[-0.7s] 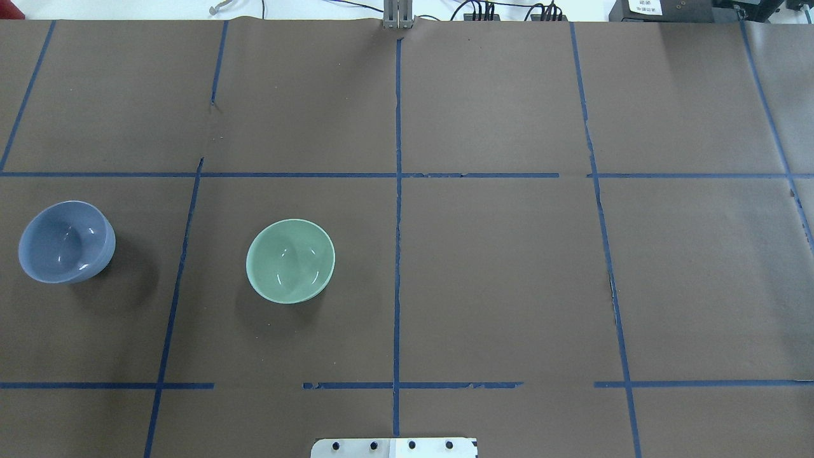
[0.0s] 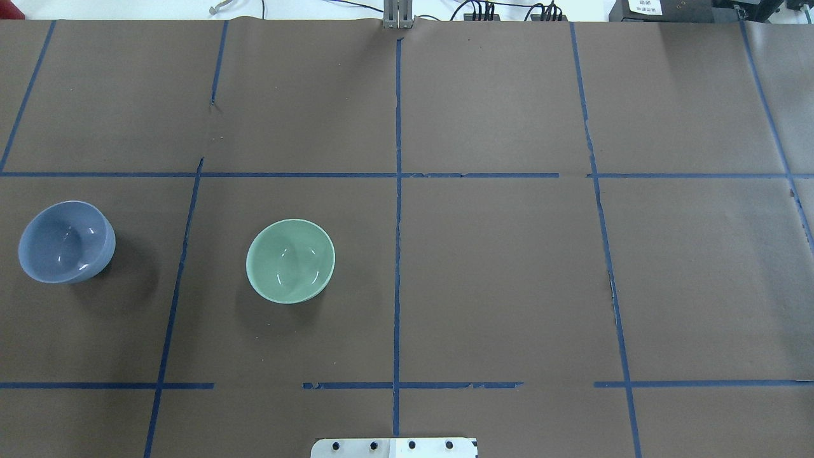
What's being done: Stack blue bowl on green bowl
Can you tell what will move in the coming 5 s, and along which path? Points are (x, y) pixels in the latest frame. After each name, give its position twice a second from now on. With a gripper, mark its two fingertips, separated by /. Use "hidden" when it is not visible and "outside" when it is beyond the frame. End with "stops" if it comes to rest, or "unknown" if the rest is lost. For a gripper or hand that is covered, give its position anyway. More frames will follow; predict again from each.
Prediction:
blue bowl: (67, 242) (67, 242) (67, 242) (67, 242) (67, 242) (67, 242) (77, 233) (87, 223) (148, 232) (216, 244) (285, 256)
robot's left gripper: outside outside outside (3, 234)/(48, 234) (19, 243)/(48, 243) (12, 248)/(37, 248) (24, 248)/(26, 248) (36, 229)/(39, 229) (140, 237)/(143, 236) (224, 267)/(226, 266) (239, 268)/(241, 267)

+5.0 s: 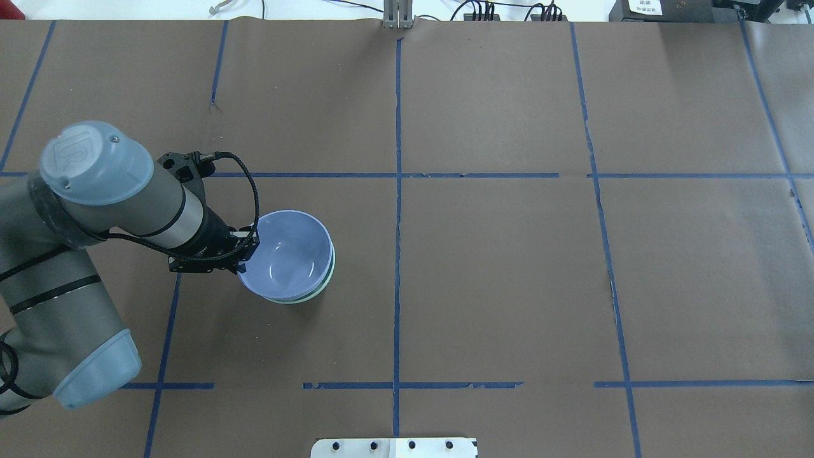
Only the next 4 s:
robot's left gripper: (239, 268)/(241, 267) (244, 265)/(246, 265) (242, 266)/(247, 264) (217, 262)/(256, 252) (89, 199)/(144, 201) outside outside outside outside

